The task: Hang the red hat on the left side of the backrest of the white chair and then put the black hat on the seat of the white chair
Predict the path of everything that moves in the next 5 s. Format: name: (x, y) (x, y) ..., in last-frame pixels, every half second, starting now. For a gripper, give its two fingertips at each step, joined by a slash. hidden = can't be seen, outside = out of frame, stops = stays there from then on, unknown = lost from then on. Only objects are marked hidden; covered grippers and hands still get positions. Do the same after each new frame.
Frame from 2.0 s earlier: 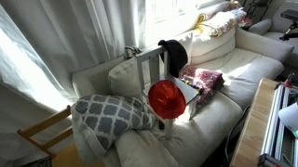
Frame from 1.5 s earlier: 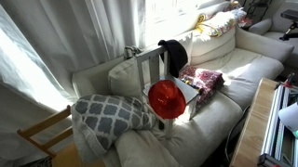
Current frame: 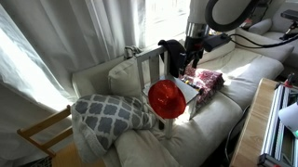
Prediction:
red sequined hat: (167, 99) (167, 99) (167, 99) (167, 99) (167, 99) (166, 99) (156, 90) (140, 70) (136, 66) (138, 66) (141, 67)
gripper: (193, 68)/(182, 74) (190, 77)/(178, 81) (183, 83)/(171, 86) (179, 86)/(170, 88) (175, 88)/(172, 89) (167, 87)/(167, 87) (158, 75)/(157, 75) (143, 56)/(142, 56) (138, 52)/(137, 52) (136, 56)/(135, 56) (141, 57)/(135, 57)

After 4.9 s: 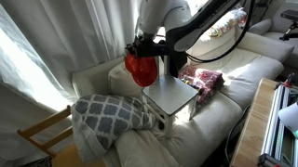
gripper: (139, 57)/(135, 57) (147, 56)/(134, 57) (156, 50)/(140, 51) (171, 44)/(157, 45) (176, 39)/(162, 41) (179, 37)/(166, 38) (176, 36)/(166, 37) (175, 32)/(165, 32) (181, 32)/(174, 31) (182, 39)/(176, 38) (180, 43)/(175, 42)

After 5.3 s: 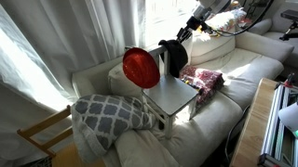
black hat: (175, 57) (175, 54) (182, 49) (189, 44) (191, 49) (190, 64) (185, 77) (182, 84) stops
gripper: (178, 45)/(176, 45) (177, 44)/(177, 44) (179, 31)/(178, 31) (189, 29)/(188, 29) (195, 35)/(195, 36) (191, 51)/(190, 52) (182, 64)/(181, 64) (175, 71)/(174, 71) (175, 67)/(166, 69) (176, 53)/(164, 55) (183, 36)/(173, 36)

